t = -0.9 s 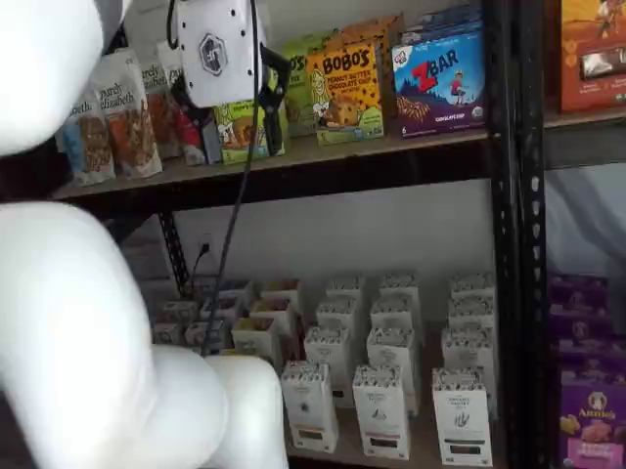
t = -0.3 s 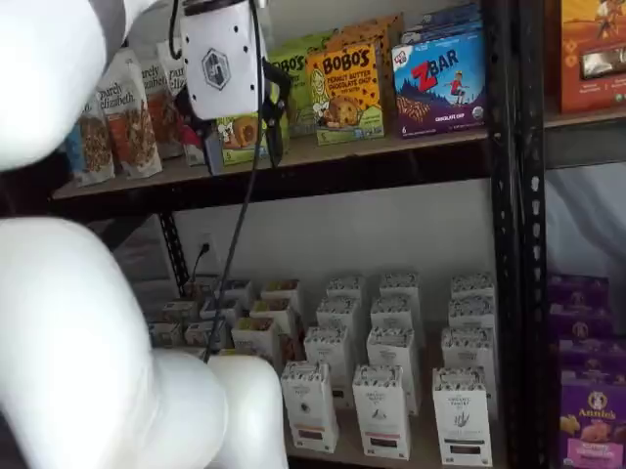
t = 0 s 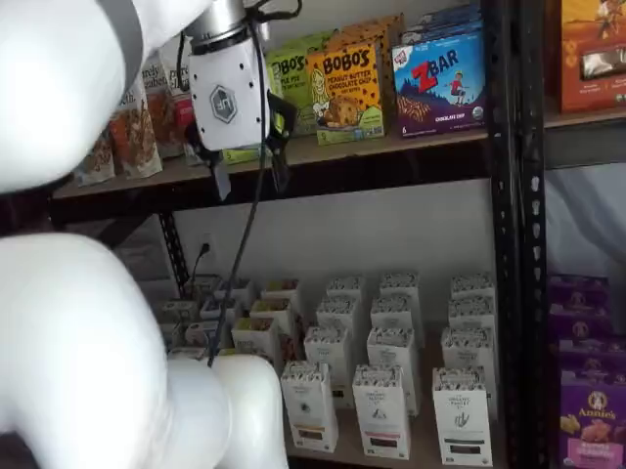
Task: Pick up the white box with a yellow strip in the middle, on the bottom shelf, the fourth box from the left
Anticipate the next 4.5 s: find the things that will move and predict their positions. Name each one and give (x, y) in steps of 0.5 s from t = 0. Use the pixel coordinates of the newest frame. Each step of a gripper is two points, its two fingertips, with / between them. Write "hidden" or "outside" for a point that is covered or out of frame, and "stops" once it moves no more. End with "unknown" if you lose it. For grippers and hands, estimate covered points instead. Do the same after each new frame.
gripper: (226, 188)/(280, 182) (226, 228)/(276, 225) (230, 262)/(276, 258) (237, 292)/(280, 287) (242, 312)/(282, 308) (251, 335)/(288, 332) (260, 351)/(296, 350) (269, 359)/(304, 358) (272, 365)/(305, 363) (276, 366)/(308, 364)

